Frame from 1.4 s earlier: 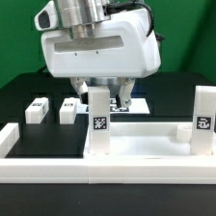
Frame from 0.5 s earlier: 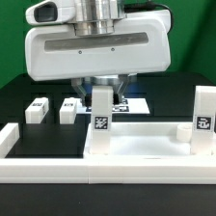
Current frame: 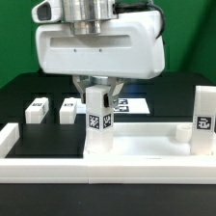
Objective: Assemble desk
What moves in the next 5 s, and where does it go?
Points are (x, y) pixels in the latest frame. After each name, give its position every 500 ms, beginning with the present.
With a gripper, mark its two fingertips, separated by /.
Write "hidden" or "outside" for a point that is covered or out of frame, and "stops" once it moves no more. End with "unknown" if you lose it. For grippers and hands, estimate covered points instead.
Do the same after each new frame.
gripper: (91, 103)/(107, 105) (96, 101)/(98, 105) (100, 101)/(99, 107) (102, 102)/(93, 107) (108, 100)/(90, 110) (118, 80)/(101, 88) (144, 78)/(134, 86) (148, 79)/(141, 91) (154, 80)/(153, 90) (155, 84)/(154, 95) (134, 115)/(138, 127)

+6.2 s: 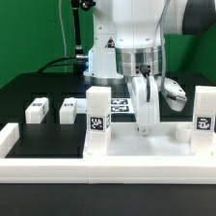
white desk top: (150, 143) (150, 143) (145, 140) (137, 136) (136, 135) (137, 134) (134, 131) (135, 130) (121, 129) (115, 133) (129, 137)
white desk leg: (99, 120) (99, 120) (99, 120) (115, 119) (142, 116) (169, 112) (177, 107) (188, 103) (171, 97) (158, 96) (170, 99)
white desk leg: (204, 120) (204, 120) (200, 114) (188, 105) (173, 99) (156, 94) (138, 89) (109, 87) (82, 90) (77, 95) (87, 98)
gripper: (143, 130)/(143, 131) (143, 130)/(143, 131) (138, 127)/(138, 128) (110, 125)/(112, 126) (99, 126)/(102, 126) (96, 128)/(99, 128) (92, 130)/(95, 130) (108, 134)/(111, 134) (108, 132)/(109, 131) (109, 137)/(109, 136) (131, 147)/(131, 146)

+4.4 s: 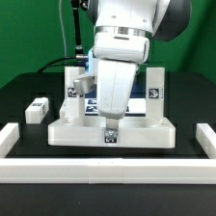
white desk top: (112, 132) (126, 136) (140, 139) (148, 142) (148, 143) (148, 143) (148, 143) (144, 143) (138, 143) (135, 142) (135, 142)
white desk leg: (155, 95) (168, 98) (178, 102) (185, 105) (186, 106) (186, 106) (186, 106) (183, 106) (178, 105) (175, 105) (175, 105)
white desk leg: (75, 94) (85, 98) (94, 101) (99, 105) (99, 106) (99, 106) (99, 106) (96, 106) (92, 105) (90, 105) (90, 105)
gripper: (110, 136)/(110, 136) (125, 142)/(125, 141) (150, 153)/(150, 152) (152, 155)/(151, 154) (154, 158)/(148, 151) (154, 160)/(147, 150) (121, 112)/(121, 109) (97, 111)/(105, 109) (33, 76)/(61, 77) (22, 78)/(62, 82) outside/(38, 79)

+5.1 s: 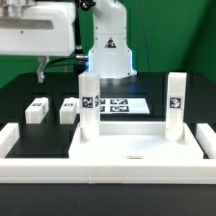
white desk leg: (175, 105) (175, 105) (175, 105) (175, 105) (175, 105) (175, 105) (175, 105) (175, 105) (181, 106) stops
white desk leg: (90, 105) (90, 105) (90, 105) (90, 105) (90, 105) (90, 105) (90, 105) (90, 105) (95, 104) stops
gripper: outside/(33, 81) outside/(33, 83) outside/(1, 83) (5, 90)/(28, 88) (21, 92)/(42, 90) (30, 97)/(53, 96) (39, 101)/(62, 101) (40, 103)/(63, 103) (50, 108)/(73, 108) (48, 108)/(71, 109) (50, 109)/(73, 110)

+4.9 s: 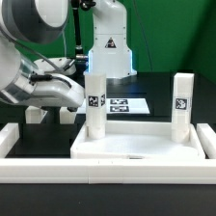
white desk leg: (68, 111) (68, 111) (71, 111) (72, 111) (73, 88) (86, 67) (105, 59) (126, 59) (153, 59) (169, 63) (179, 69)
gripper: (49, 108)/(72, 109) (54, 112)/(77, 113) (60, 112)/(70, 113) (60, 112)/(70, 113) (55, 88)/(65, 87) (84, 43)/(96, 42) (95, 47)/(106, 45) (116, 40)/(132, 40) (140, 32)/(157, 31) (157, 33)/(175, 31) (174, 38)/(195, 37)

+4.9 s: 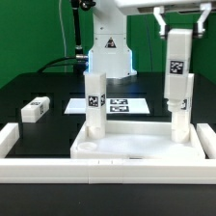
white desk leg: (178, 69) (180, 75) (187, 90) (193, 105) (192, 110) (193, 111) (195, 111) (201, 106) (213, 96) (209, 104) (204, 109)
gripper: (174, 38)/(195, 37) (175, 42)/(195, 40) (184, 58)/(207, 57) (187, 74)/(208, 73) (185, 79)/(207, 79) (186, 80)/(208, 79) (187, 81)/(209, 80) (189, 79)/(211, 79) (206, 64)/outside (200, 75)/outside (195, 77)/outside

